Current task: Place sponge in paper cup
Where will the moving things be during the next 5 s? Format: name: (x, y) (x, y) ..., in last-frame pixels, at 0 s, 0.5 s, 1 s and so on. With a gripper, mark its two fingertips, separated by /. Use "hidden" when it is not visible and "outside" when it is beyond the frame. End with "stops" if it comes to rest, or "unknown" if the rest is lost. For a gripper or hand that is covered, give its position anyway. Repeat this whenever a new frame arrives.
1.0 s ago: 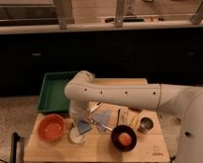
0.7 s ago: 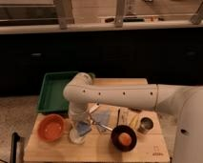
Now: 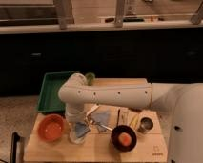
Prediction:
blue sponge: (80, 128) (78, 131) (78, 134) stops
robot's right gripper: (76, 132)/(75, 133) (75, 136)/(73, 137) (80, 137)/(69, 142) (86, 133)/(62, 144) (86, 132)/(61, 144) (86, 131)/(61, 143) (84, 127)/(59, 138) (83, 122)/(58, 132) stops

